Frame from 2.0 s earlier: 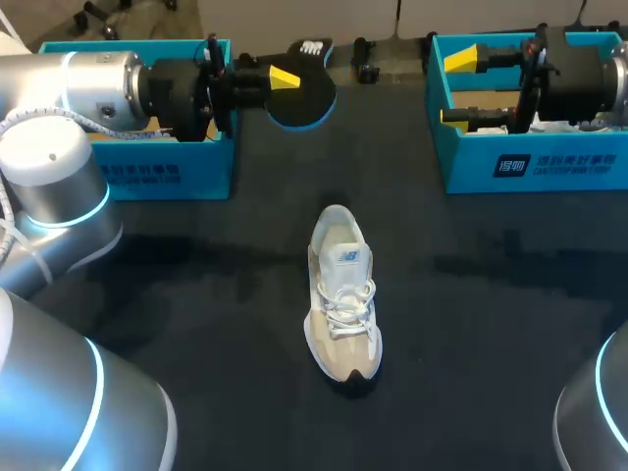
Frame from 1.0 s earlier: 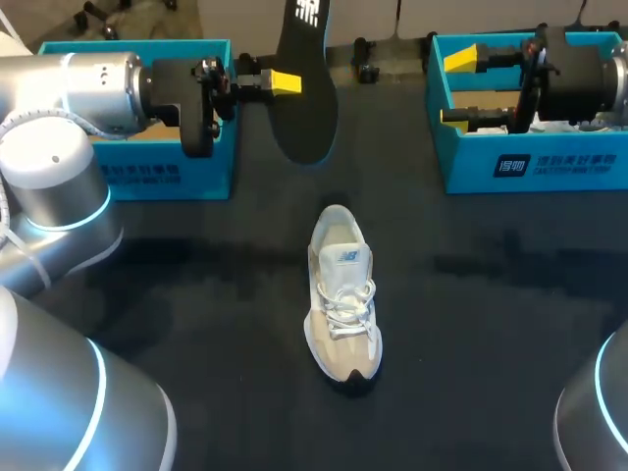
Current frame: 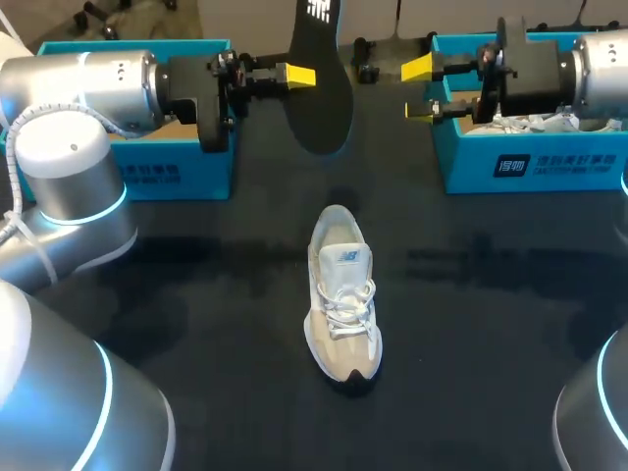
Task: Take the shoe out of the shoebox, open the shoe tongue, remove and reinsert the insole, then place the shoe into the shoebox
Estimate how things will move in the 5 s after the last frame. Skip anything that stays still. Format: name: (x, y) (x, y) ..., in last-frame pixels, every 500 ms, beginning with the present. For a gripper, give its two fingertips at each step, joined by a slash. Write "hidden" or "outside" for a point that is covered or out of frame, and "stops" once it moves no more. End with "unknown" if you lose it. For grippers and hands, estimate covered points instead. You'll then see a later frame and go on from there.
black insole: (320, 74) (325, 77) (331, 82) (339, 79) (341, 79) (343, 80) (349, 80) (352, 82) (352, 85) (352, 87) (349, 95)
robot's left gripper: (314, 80)/(315, 82) (322, 84)/(322, 86) (327, 88)/(327, 90) (335, 84)/(335, 86) (339, 84)/(339, 86) (339, 85)/(339, 87) (335, 69)/(333, 96) (301, 63)/(300, 115) (296, 65)/(295, 118) (285, 86)/(282, 146) (272, 132)/(262, 191)
robot's right gripper: (402, 77)/(406, 109) (377, 93)/(380, 122) (356, 86)/(360, 115) (343, 93)/(345, 107) (340, 97)/(341, 109) (340, 104)/(341, 106) (347, 105)/(347, 106) (352, 112)/(353, 112) (351, 113)/(351, 114) (351, 113)/(351, 113) (345, 126)/(346, 126)

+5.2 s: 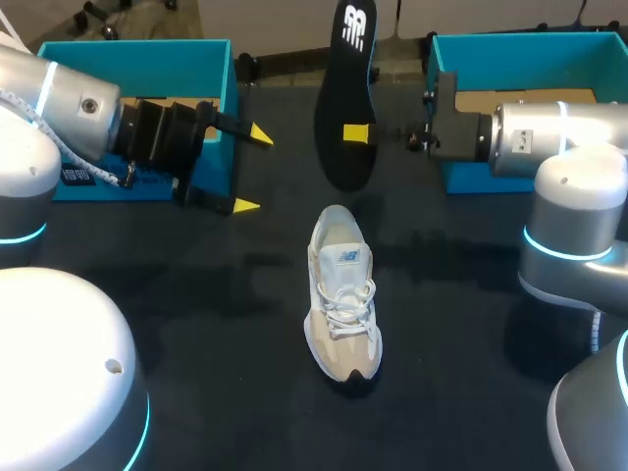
black insole: (347, 99) (347, 119) (348, 127) (348, 132) (351, 133) (360, 138) (358, 138) (357, 148) (359, 160) stops
robot's left gripper: (269, 147)/(257, 203) (263, 181)/(253, 229) (260, 202)/(254, 250) (260, 202)/(254, 249) (259, 209)/(252, 255) (266, 226)/(264, 270) (264, 225)/(263, 269) (270, 218)/(270, 261) (278, 207)/(279, 250) (286, 213)/(288, 256) (291, 215)/(292, 258)
robot's right gripper: (344, 133)/(344, 133) (343, 154)/(344, 154) (344, 167)/(344, 167) (345, 166)/(345, 166) (345, 165)/(345, 165) (356, 175)/(356, 174) (354, 175)/(354, 174) (355, 185)/(355, 184) (356, 195)/(357, 194) stops

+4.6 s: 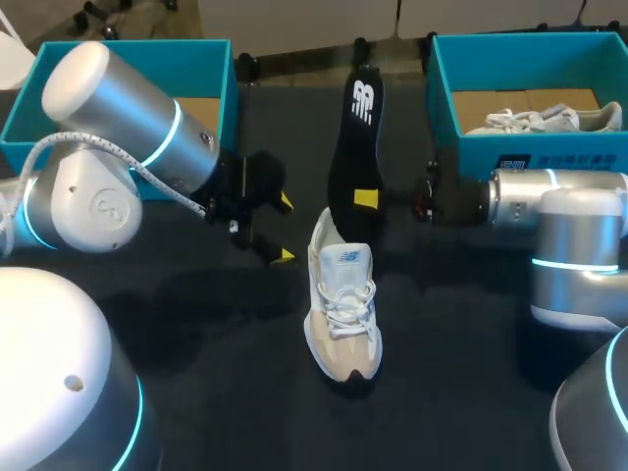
black insole: (358, 161) (356, 159) (354, 158) (352, 160) (351, 165) (349, 171) (347, 180) (343, 191) (339, 201) (338, 208) (338, 207)
robot's left gripper: (288, 213)/(289, 256) (291, 215)/(291, 258) (294, 216)/(293, 259) (293, 212)/(292, 256) (292, 216)/(288, 259) (283, 218)/(280, 261) (284, 221)/(280, 265) (277, 219)/(272, 263) stops
robot's right gripper: (355, 197)/(355, 196) (355, 201)/(355, 201) (351, 189)/(351, 189) (350, 200)/(350, 199) (346, 196)/(346, 195) (343, 202)/(344, 201) (339, 206)/(339, 205) (341, 223)/(341, 222) (336, 232)/(336, 231) (336, 240)/(336, 239) (333, 239)/(334, 236)

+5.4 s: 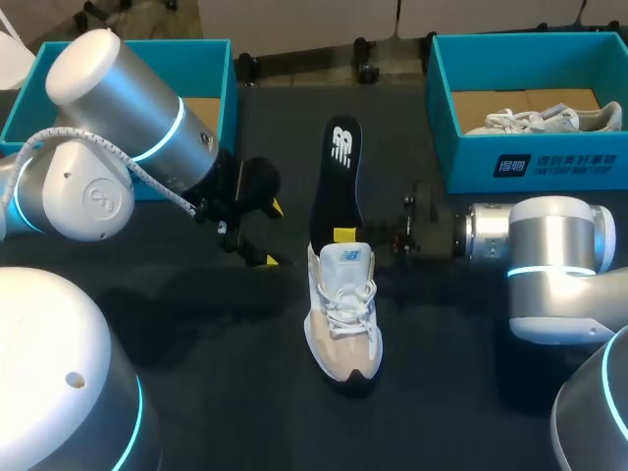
black insole: (338, 207) (337, 207) (339, 214) (339, 221) (339, 228) (338, 232) (337, 235) (337, 240) (337, 246) (337, 252) (337, 258)
robot's right gripper: (334, 235)/(336, 230) (332, 224)/(332, 222) (335, 230)/(335, 229) (333, 244)/(333, 243) (332, 244)/(333, 240) (331, 228)/(333, 223) (333, 236)/(333, 236) (333, 251)/(333, 250) (333, 243)/(334, 240) (332, 232)/(333, 231) (335, 240)/(335, 239)

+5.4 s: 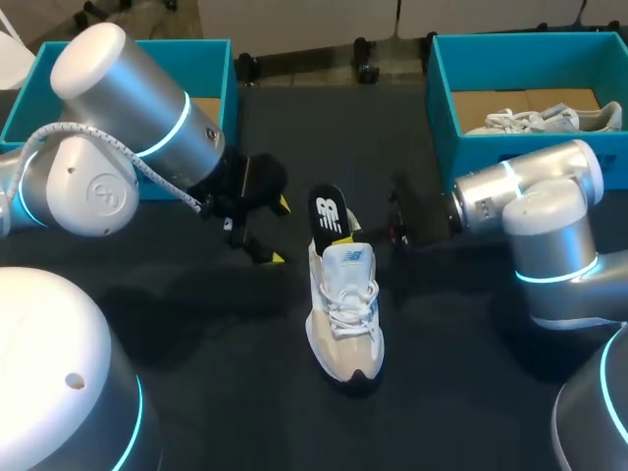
black insole: (338, 263) (338, 261) (338, 264) (338, 270) (338, 276) (339, 278) (339, 284) (341, 290) (341, 288) (341, 293) (343, 293)
robot's left gripper: (284, 216)/(279, 260) (287, 229)/(280, 272) stops
robot's right gripper: (334, 250)/(334, 249) (331, 245)/(332, 242) (330, 236)/(330, 234) (332, 246)/(333, 246) (333, 257)/(333, 257) (328, 242)/(329, 239) (330, 253)/(331, 253) (329, 256)/(331, 254) (326, 241)/(328, 238) (329, 252)/(329, 251) (328, 253)/(332, 248)

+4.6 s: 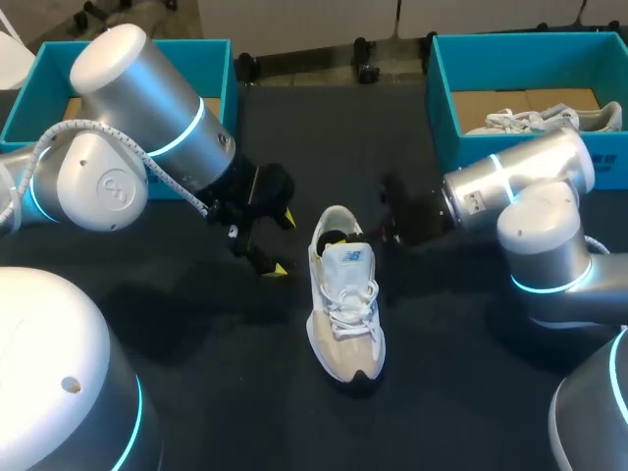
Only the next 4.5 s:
robot's left gripper: (289, 230)/(282, 272) (289, 230)/(282, 272) (289, 230)/(282, 272) (289, 230)/(282, 272) (289, 230)/(282, 272) (289, 230)/(282, 272) (286, 228)/(280, 270) (261, 215)/(254, 255) (243, 193)/(233, 231) (233, 176)/(223, 217)
robot's right gripper: (329, 254)/(330, 254) (328, 250)/(332, 244) (328, 245)/(335, 233) (327, 223)/(335, 209) (341, 210)/(346, 205) (351, 205)/(351, 205) (350, 205)/(350, 205) (344, 209)/(344, 209) (339, 218)/(339, 218) (341, 220)/(341, 220)

